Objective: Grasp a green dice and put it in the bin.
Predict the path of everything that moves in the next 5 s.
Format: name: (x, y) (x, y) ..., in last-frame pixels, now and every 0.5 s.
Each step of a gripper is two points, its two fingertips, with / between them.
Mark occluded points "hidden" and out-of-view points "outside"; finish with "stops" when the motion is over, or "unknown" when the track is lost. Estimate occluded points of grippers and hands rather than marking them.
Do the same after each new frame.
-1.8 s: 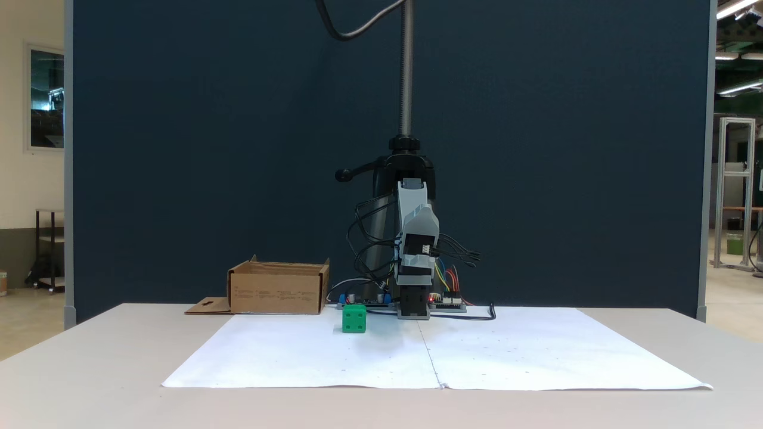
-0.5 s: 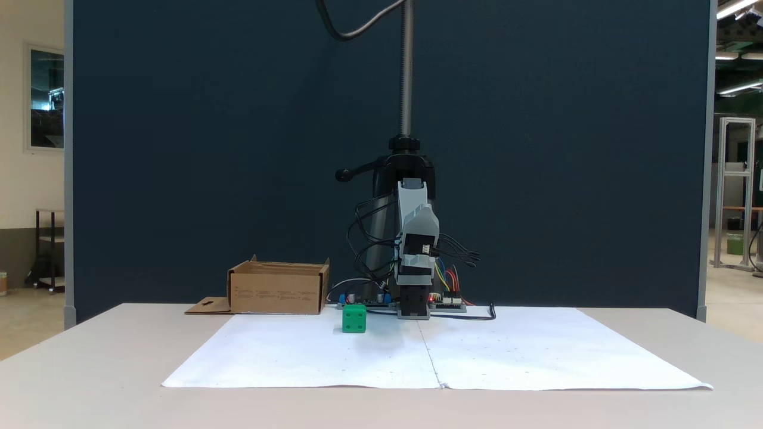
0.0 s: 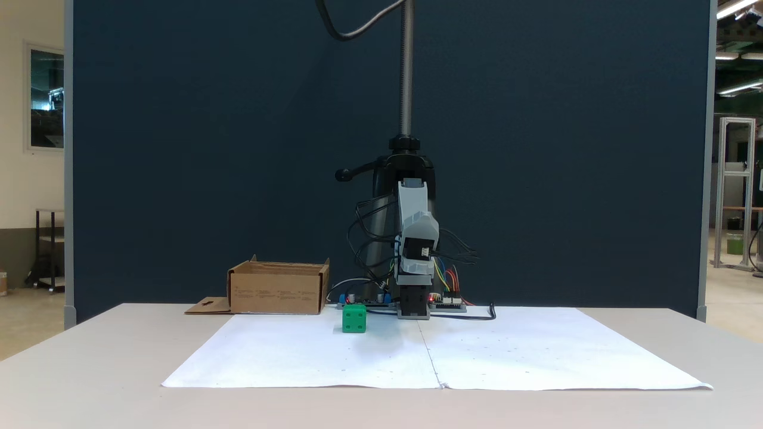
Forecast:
robot gripper: (421, 214)/(420, 223) (407, 305)/(407, 307) (380, 245)/(383, 248) (387, 262)/(389, 263) (387, 274)/(390, 274) (376, 280)/(382, 279) (371, 285)/(378, 285) (368, 292)/(375, 292) (361, 301)/(369, 303) (354, 310)/(363, 313) (353, 319)/(361, 319)

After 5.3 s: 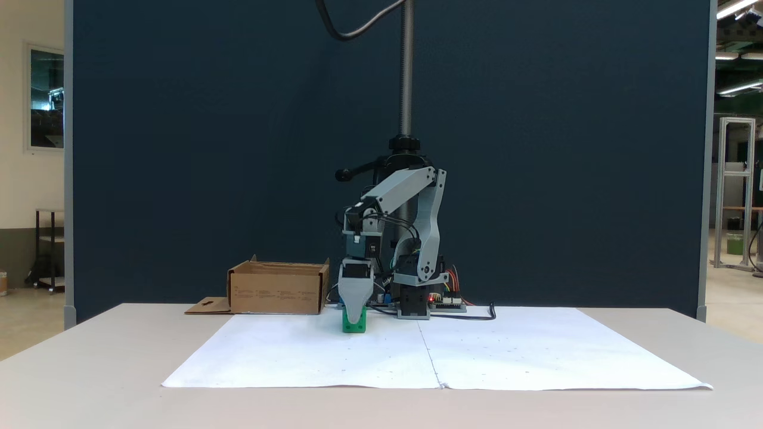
green dice: (354, 318) (354, 318) (354, 318) (354, 318) (324, 282) (294, 247) (270, 219) (271, 224) hidden hidden hidden
robot gripper: (353, 323)/(361, 322) (352, 327)/(360, 324) (349, 328)/(359, 324) (351, 330)/(359, 324) (315, 288)/(328, 292) (280, 247)/(297, 260) (253, 215)/(273, 236) (256, 221)/(276, 241) (252, 225)/(277, 251) (251, 207)/(274, 238) (263, 187)/(283, 223)

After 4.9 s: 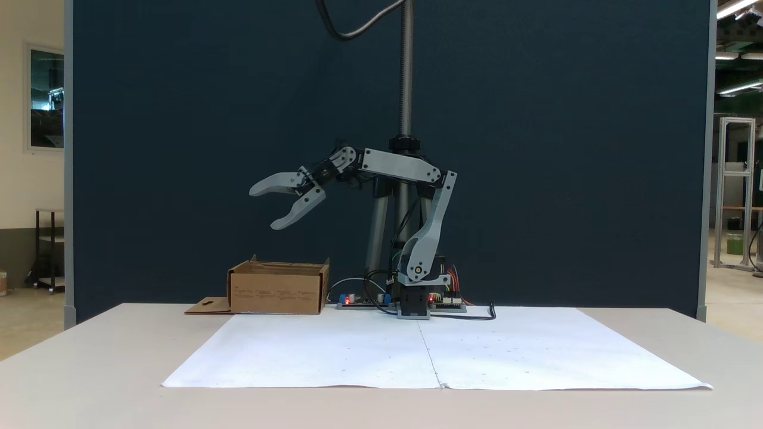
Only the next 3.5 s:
robot gripper: (250, 193)/(272, 226) (313, 163)/(329, 208) (351, 175)/(362, 221) (383, 197)/(389, 243) (415, 220)/(416, 265) (420, 216)/(423, 259) (420, 205)/(425, 247) (420, 201)/(426, 241)

